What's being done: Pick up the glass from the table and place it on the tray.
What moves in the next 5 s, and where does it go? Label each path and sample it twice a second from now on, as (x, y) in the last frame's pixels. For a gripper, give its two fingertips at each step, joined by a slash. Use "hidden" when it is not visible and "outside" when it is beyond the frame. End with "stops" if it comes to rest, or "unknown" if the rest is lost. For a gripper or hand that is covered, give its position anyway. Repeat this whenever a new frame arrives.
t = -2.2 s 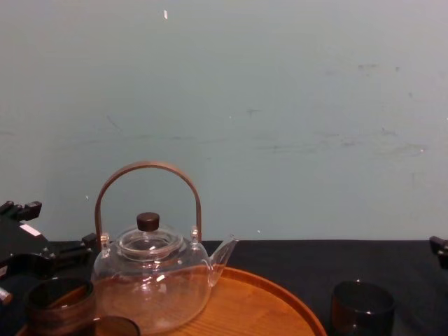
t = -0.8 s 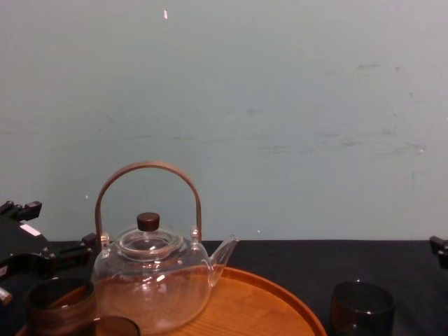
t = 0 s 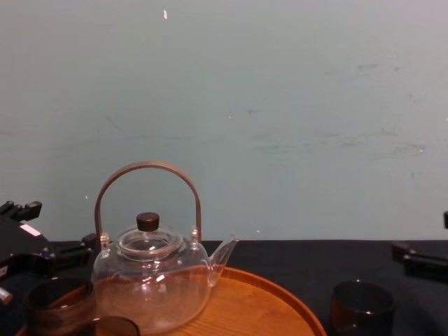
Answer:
right gripper: (395, 251)/(447, 220) (373, 291)/(426, 258) (380, 328)/(436, 297) (387, 335)/(443, 319) (389, 335)/(445, 335) outside outside outside outside outside outside

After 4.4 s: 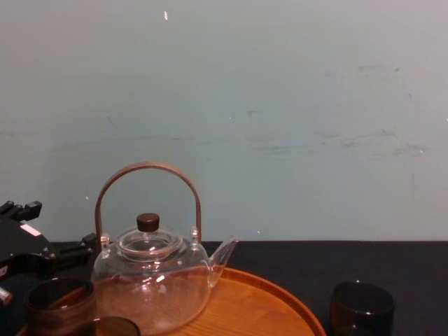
dark tinted glass: hidden hidden hidden (306, 319) (275, 323) (243, 326) (230, 329) (227, 333) stops
right gripper: outside outside outside (264, 331)/(317, 297) (237, 333)/(287, 307) (210, 335)/(258, 316) (198, 335)/(247, 319) (197, 335)/(248, 318) (230, 322)/(283, 298) (286, 298)/(340, 264) (357, 307)/(412, 277)

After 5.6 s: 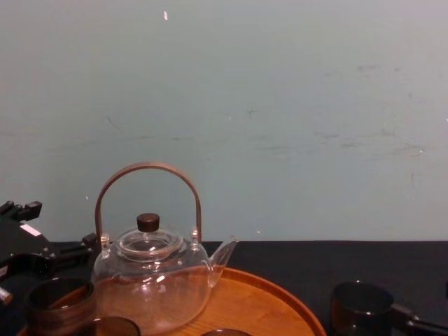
dark tinted glass: (362, 312) (362, 312) (362, 312) (362, 312) (364, 310) (364, 309) (364, 309) (362, 307) (359, 304) (341, 291) (300, 277)
right gripper: (393, 314)/(447, 289) (378, 322)/(433, 296) (359, 316)/(411, 291) (352, 314)/(403, 290) (347, 316)/(394, 294) (340, 314)/(385, 292) (337, 314)/(382, 292) (335, 310)/(379, 289) (333, 305)/(376, 285) (315, 290)/(357, 270) (274, 277)/(315, 254)

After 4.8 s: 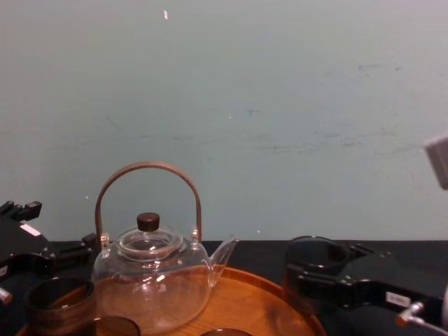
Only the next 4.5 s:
dark tinted glass: (315, 274) (277, 280) (270, 289) (264, 298) (262, 301) stops
right gripper: (290, 274)/(331, 252) (251, 281)/(292, 257) (245, 290)/(286, 266) (240, 300)/(280, 276) (238, 290)/(280, 265) (238, 277)/(282, 249) (251, 246)/(296, 221) (293, 233)/(339, 211) (322, 240)/(369, 219) (341, 248)/(390, 228)

